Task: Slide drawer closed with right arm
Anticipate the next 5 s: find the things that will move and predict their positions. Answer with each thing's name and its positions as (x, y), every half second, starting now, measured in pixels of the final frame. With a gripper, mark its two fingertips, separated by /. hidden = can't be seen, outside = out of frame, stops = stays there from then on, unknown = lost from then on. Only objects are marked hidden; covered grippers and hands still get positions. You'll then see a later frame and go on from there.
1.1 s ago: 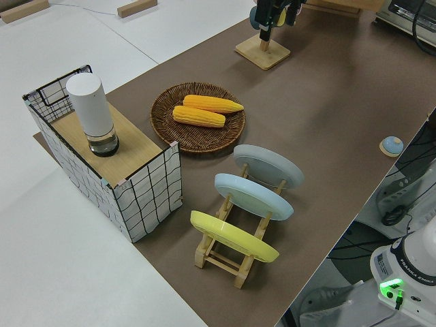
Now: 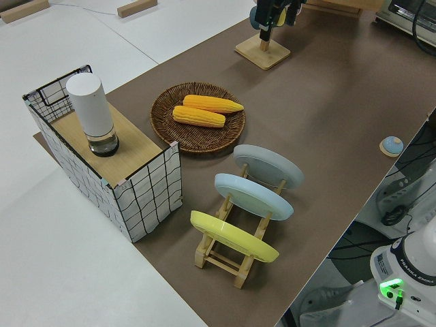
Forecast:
black robot gripper: outside outside outside outside outside outside outside (346, 7)/(348, 8) (343, 5)/(345, 6) (341, 2)/(343, 3) (339, 1)/(341, 1)

